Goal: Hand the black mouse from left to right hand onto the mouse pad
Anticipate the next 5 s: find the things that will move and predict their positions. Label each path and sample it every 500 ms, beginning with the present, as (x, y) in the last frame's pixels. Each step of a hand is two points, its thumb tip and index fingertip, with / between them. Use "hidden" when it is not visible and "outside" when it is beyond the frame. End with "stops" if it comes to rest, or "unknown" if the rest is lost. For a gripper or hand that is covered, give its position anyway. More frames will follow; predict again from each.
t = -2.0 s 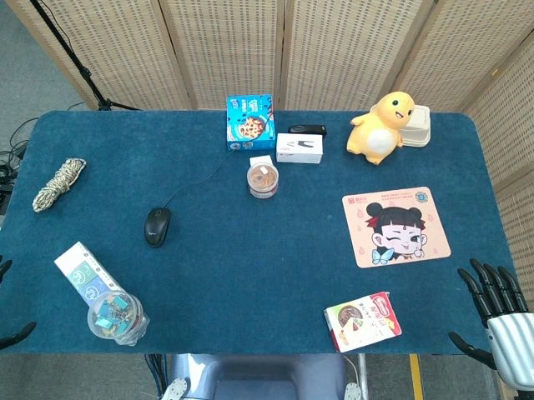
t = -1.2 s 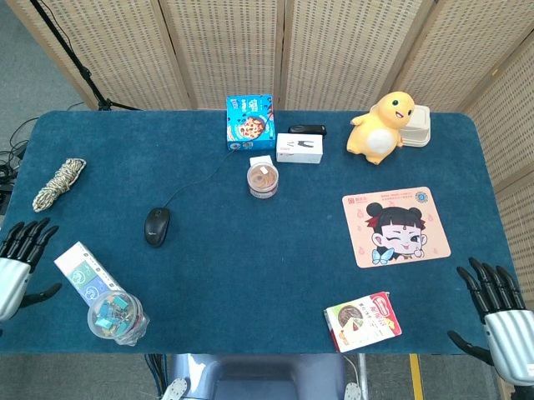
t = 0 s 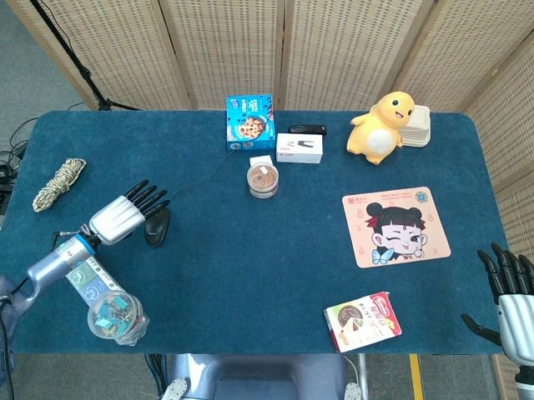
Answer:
black wired mouse: (157, 227) (157, 227) (158, 226) (163, 224) (186, 223) (229, 229) (274, 240) (292, 246) stops
left robot hand: (155, 227)/(169, 202) (160, 238)/(179, 211) (163, 237)/(179, 217) (167, 237)/(178, 219) (189, 237)/(201, 217) (232, 243)/(245, 223) (277, 254)/(292, 236) (296, 260)/(310, 243) (305, 254)/(322, 233) (259, 245)/(282, 211) (168, 244)/(185, 190)
right robot hand: (462, 315)/(478, 251) (467, 313)/(487, 249) (467, 314)/(486, 250) (468, 315)/(487, 250) (469, 315)/(489, 250) (472, 313)/(494, 249) (472, 312)/(493, 248) (476, 312)/(499, 248) (477, 312)/(500, 248) (471, 311)/(489, 247) (443, 304)/(452, 240)

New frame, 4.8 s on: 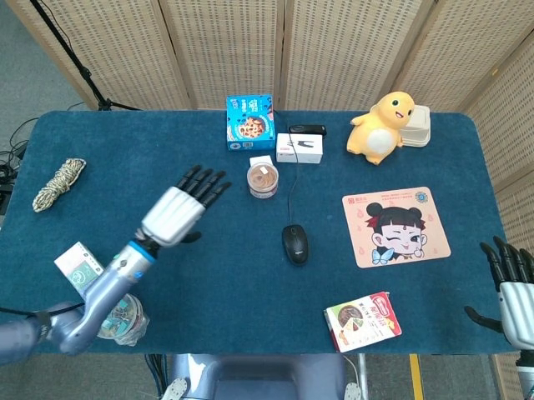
black wired mouse: (295, 244) (295, 244) (295, 244) (295, 244) (296, 243) (298, 240) (304, 238) (305, 235) (304, 231) (357, 208) (400, 215)
left robot hand: (200, 235)/(230, 184) (119, 258)/(118, 199) (68, 272)/(48, 208) (64, 272)/(44, 208) (63, 270)/(42, 206) (66, 269)/(46, 206) (68, 272)/(48, 208) (68, 271)/(49, 207) (70, 273)/(52, 208) (72, 274)/(56, 210) (76, 277)/(61, 213)
right robot hand: (466, 308)/(481, 243) (410, 299)/(409, 234) (347, 289)/(335, 227) (296, 273)/(283, 219) (283, 258)/(276, 206) (287, 251)/(286, 200) (302, 254)/(306, 202) (301, 249)/(305, 212) (300, 245)/(303, 212) (351, 222)/(360, 192) (391, 228)/(404, 200)

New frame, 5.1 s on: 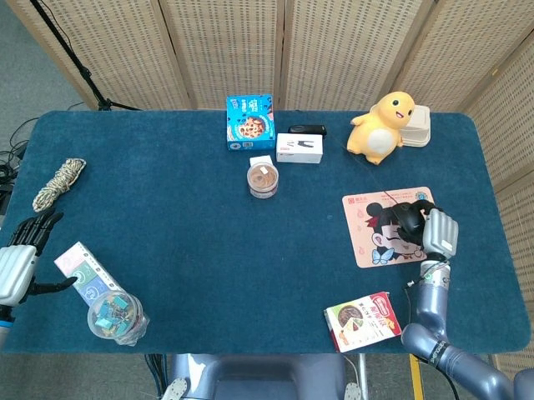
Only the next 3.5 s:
black wired mouse: (408, 218) (400, 225) (400, 223) (399, 223) (397, 225) stops
left robot hand: (77, 278)/(63, 214) (78, 278)/(64, 214) (78, 278)/(64, 214) (78, 278)/(64, 214) (76, 280)/(63, 215) (76, 281)/(63, 216) (70, 292)/(54, 227) (60, 305)/(42, 241)
right robot hand: (399, 231)/(412, 203) (390, 237)/(404, 211) (394, 235)/(405, 210) (396, 236)/(402, 211) (393, 239)/(400, 213) (385, 241)/(393, 210) (386, 264)/(396, 218) (397, 298)/(409, 234)

